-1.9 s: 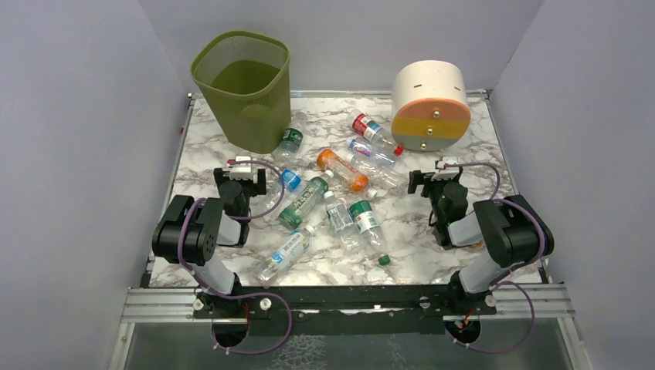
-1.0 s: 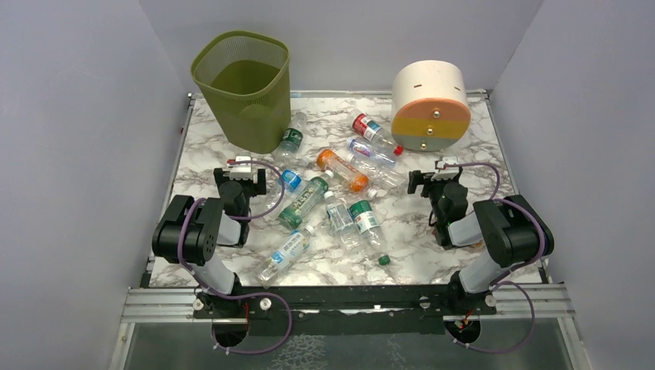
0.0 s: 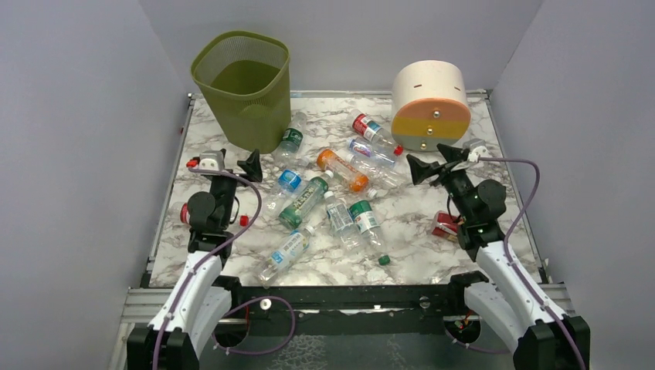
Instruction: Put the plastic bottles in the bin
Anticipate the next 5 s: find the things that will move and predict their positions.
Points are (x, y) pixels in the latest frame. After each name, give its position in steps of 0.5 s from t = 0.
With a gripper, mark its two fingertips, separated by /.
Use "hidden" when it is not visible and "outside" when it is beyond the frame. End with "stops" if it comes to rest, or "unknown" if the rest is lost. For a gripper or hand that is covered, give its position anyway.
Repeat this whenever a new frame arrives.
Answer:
clear bottle with white cap: (341, 220) (341, 220) (341, 220) (341, 220) (341, 220) (341, 220) (341, 220) (340, 220) (339, 217) (334, 184) (322, 136)
left gripper: (221, 150)/(257, 150) (233, 146)/(273, 153) (246, 141)/(290, 156) (258, 137)/(306, 159) (286, 166)/(322, 177) (314, 196)/(338, 195) (336, 220)/(351, 210) (333, 218)/(350, 210) (330, 214)/(349, 206) (323, 181)/(344, 172) (311, 133)/(332, 124)
right gripper: (407, 155)/(439, 144) (402, 159)/(434, 143) (396, 163)/(428, 142) (390, 167)/(423, 141) (390, 167)/(422, 141) (390, 168)/(420, 141) (390, 169)/(419, 141) (388, 173)/(418, 144) stops

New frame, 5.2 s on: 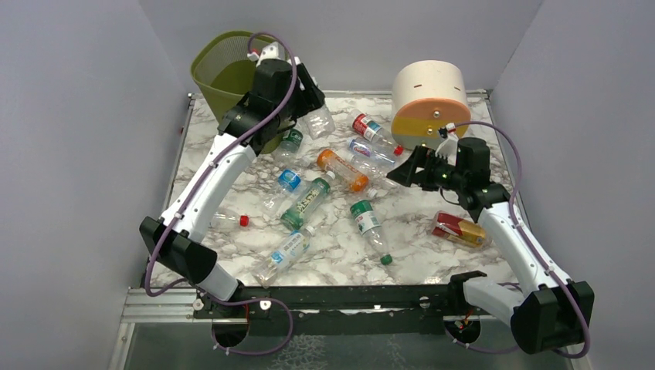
clear bottle with white cap: (314, 111) (285, 83) (258, 73) (234, 64) hidden hidden hidden hidden hidden hidden hidden
left gripper: (304, 108)/(324, 99) (274, 82)/(293, 71) (247, 76)/(266, 60) (223, 70)/(241, 51) (235, 88)/(256, 79) (250, 109)/(276, 115) (264, 130)/(295, 152) (272, 144)/(304, 171) (276, 155)/(308, 182) (280, 166)/(312, 192) (284, 168)/(316, 195)
right gripper: (387, 176)/(418, 146) (386, 179)/(417, 149) (385, 184)/(415, 154) (384, 189)/(413, 158) (381, 194)/(409, 163) (376, 203)/(402, 170) (371, 211)/(394, 177) (368, 219)/(385, 185) (365, 227)/(374, 193) (363, 235)/(364, 201) (362, 239)/(364, 205)

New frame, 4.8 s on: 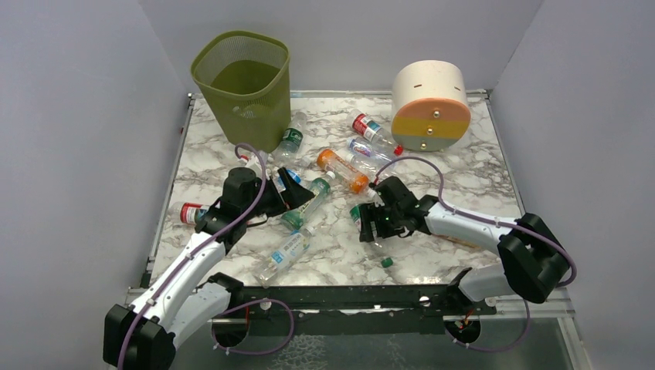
clear bottle with green cap: (370, 232) (369, 228) (359, 223) (347, 212) (340, 208) (336, 208) (333, 208) (331, 208) (328, 184) (325, 148) (300, 93)
left gripper: (283, 168)/(314, 194) (285, 169)/(319, 196) (288, 168)/(322, 193) (290, 162)/(328, 188) (297, 163)/(335, 189) (300, 165)/(337, 190) (302, 167)/(336, 190) (303, 168)/(334, 190) (300, 145)/(331, 166) (296, 110)/(328, 128) (265, 58)/(299, 75)
right gripper: (362, 240)/(362, 205) (362, 237)/(366, 204) (354, 232)/(362, 198) (343, 225)/(356, 191) (332, 220)/(347, 185) (328, 221)/(343, 186) (324, 223)/(340, 186) (330, 213)/(352, 176) (340, 209)/(365, 173) (349, 211)/(375, 176) (355, 216)/(381, 182)

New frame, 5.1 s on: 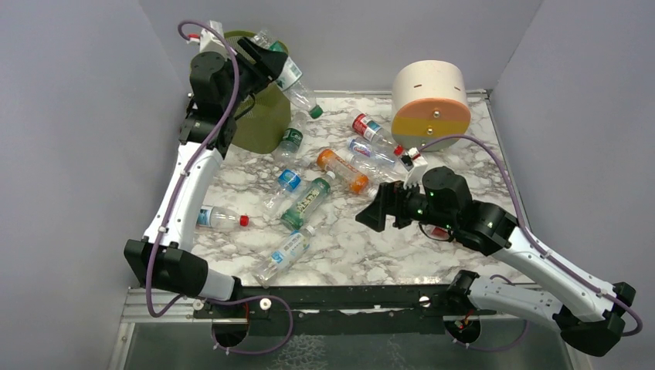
clear bottle with green cap: (289, 75) (247, 48) (217, 45) (222, 60) (231, 78) (245, 97) (253, 107) stops
left gripper: (252, 41)/(287, 57) (208, 17)/(243, 29) (180, 16)/(212, 27) (191, 32)/(219, 43) (201, 44)/(227, 58) (202, 48)/(232, 66) (213, 64)/(248, 83) (237, 94)/(273, 112) (260, 120)/(295, 143) (268, 132)/(303, 157) (271, 140)/(305, 165)
right gripper: (356, 218)/(383, 184) (358, 220)/(385, 186) (357, 221)/(383, 186) (355, 221)/(379, 186) (354, 222)/(377, 186) (352, 221)/(376, 186) (349, 219)/(375, 184) (345, 216)/(362, 181) (340, 212)/(340, 177) (340, 205)/(333, 171) (341, 197)/(333, 166)

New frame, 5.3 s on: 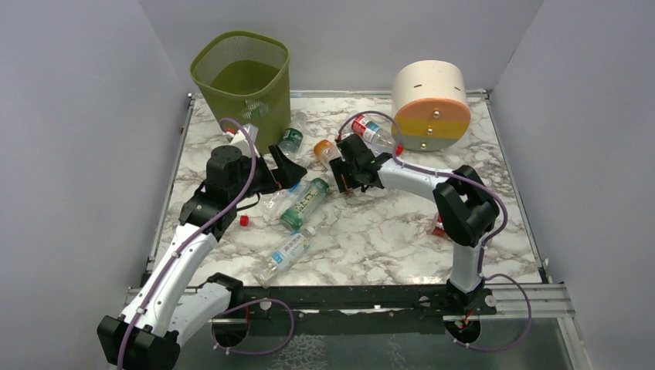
orange bottle: (337, 167) (336, 161) (337, 152) (330, 151) (331, 155) (332, 159) (330, 157) (329, 154) (327, 156) (348, 177) (387, 206)
small clear bottle with blue label: (286, 189) (286, 189) (286, 189) (286, 189) (286, 189) (286, 189) (286, 189) (286, 189) (286, 189) (280, 184) (270, 176)
left gripper: (273, 145)/(307, 171) (278, 145)/(314, 171) (285, 144)/(324, 169) (301, 144)/(341, 169) (303, 144)/(341, 165) (305, 143)/(341, 160) (304, 141)/(338, 157) (303, 140)/(335, 154) (299, 130)/(331, 142) (286, 110)/(320, 120) (271, 93)/(307, 101)
right gripper: (342, 191)/(333, 162) (343, 187)/(339, 157) (345, 182)/(351, 153) (341, 184)/(356, 153) (342, 188)/(360, 156) (343, 191)/(363, 158) (342, 193)/(364, 159) (342, 194)/(365, 160) (344, 194)/(369, 159) stops

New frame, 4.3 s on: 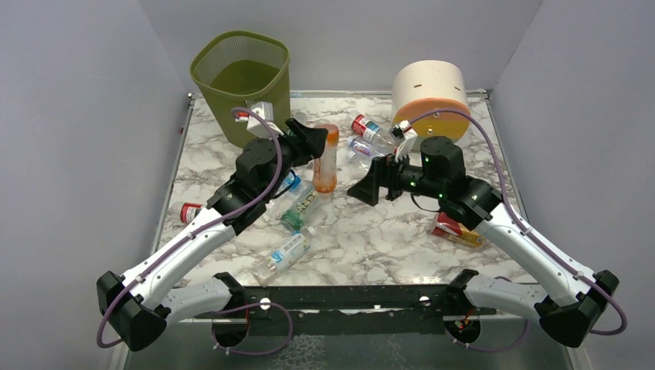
orange bottle: (325, 160) (374, 197) (388, 204) (390, 201) (392, 198) (390, 201) (387, 205) (380, 208) (364, 198) (348, 182) (336, 175)
small clear bottle with blue label: (286, 189) (273, 179) stops
left gripper: (295, 121)/(327, 132) (275, 97)/(311, 105) (272, 98)/(308, 107) (274, 108)/(310, 120) (277, 118)/(311, 132) (275, 121)/(310, 135) (274, 122)/(309, 136) (272, 127)/(309, 142) (269, 144)/(307, 160) (272, 159)/(311, 174) (283, 160)/(321, 177)
right gripper: (347, 193)/(374, 158) (350, 194)/(371, 161) (356, 195)/(369, 163) (363, 196)/(366, 165) (371, 197)/(364, 166) (369, 200)/(359, 170) (365, 202)/(354, 173) (360, 201)/(351, 171) (344, 188)/(346, 154) (330, 169)/(343, 133) (320, 159)/(342, 121)

